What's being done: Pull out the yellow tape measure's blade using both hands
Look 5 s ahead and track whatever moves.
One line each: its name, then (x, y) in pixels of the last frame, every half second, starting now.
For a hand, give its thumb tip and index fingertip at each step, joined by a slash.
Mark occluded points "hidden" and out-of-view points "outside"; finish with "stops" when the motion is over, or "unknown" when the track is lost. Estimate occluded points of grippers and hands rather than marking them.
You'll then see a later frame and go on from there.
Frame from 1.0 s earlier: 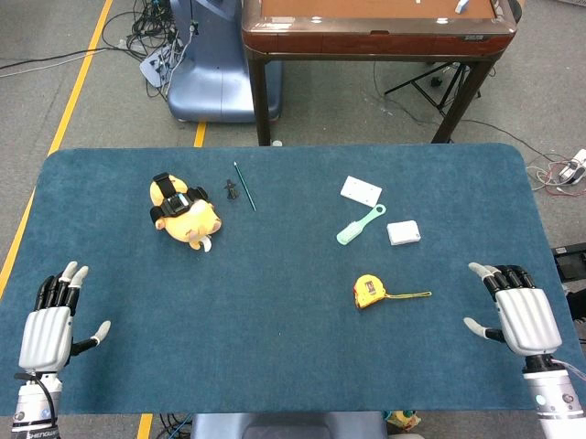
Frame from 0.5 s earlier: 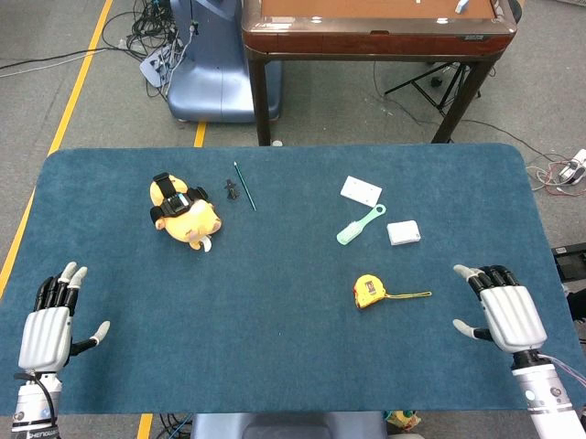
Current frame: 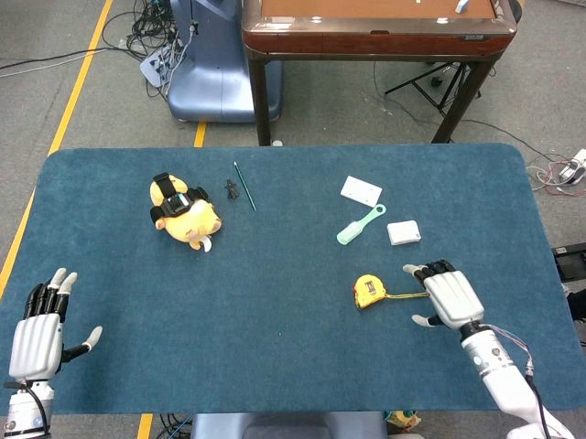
yellow tape measure: (369, 291) (368, 291) (365, 290) (364, 289) (365, 289) (356, 288) (324, 274) (294, 268) (270, 270) (259, 271) (249, 271)
left hand: (100, 328)/(75, 274) (98, 329)/(73, 275) (93, 330)/(66, 276) (94, 330)/(66, 276) (94, 330)/(67, 277) (110, 318)/(88, 263) (165, 296)/(151, 238) (205, 286)/(190, 230) (219, 284)/(203, 229) (223, 284)/(205, 231) (227, 284)/(208, 232)
right hand: (413, 317)/(404, 268) (383, 311)/(373, 265) (355, 303)/(345, 259) (364, 307)/(354, 263) (367, 305)/(360, 269) (358, 303)/(351, 268) (326, 290)/(319, 253) (296, 284)/(288, 247) (272, 287)/(267, 249) (260, 287)/(256, 250) (250, 287)/(247, 250)

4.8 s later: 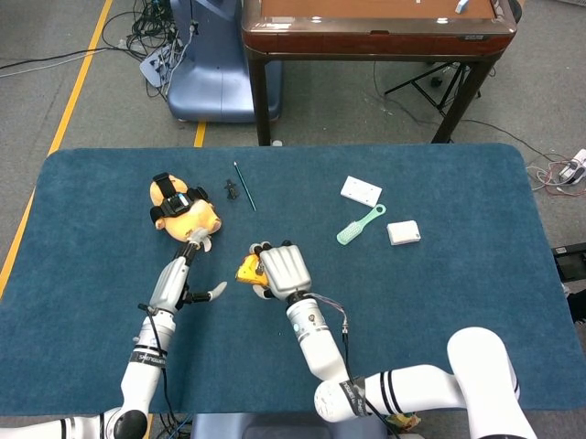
yellow tape measure: (253, 271) (244, 273) (243, 272) (243, 273) (245, 274) (251, 273) (253, 273) (255, 271) (258, 270) (266, 269) (297, 271)
left hand: (225, 284)/(207, 231) (229, 285)/(211, 233) (232, 285)/(213, 233) (233, 284)/(214, 233) (230, 283)/(211, 233) (225, 280)/(205, 231) (222, 276)/(200, 230) (212, 270)/(204, 245) (205, 266)/(205, 258) (196, 263)/(197, 259) (169, 258)/(172, 253)
right hand: (254, 286)/(251, 250) (244, 288)/(242, 252) (244, 287)/(241, 252) (243, 289)/(241, 253) (246, 290)/(244, 254) (251, 289)/(248, 253) (254, 289)/(250, 252) (256, 287)/(253, 250) (257, 286)/(255, 249) (265, 284)/(262, 248) (297, 286)/(293, 249)

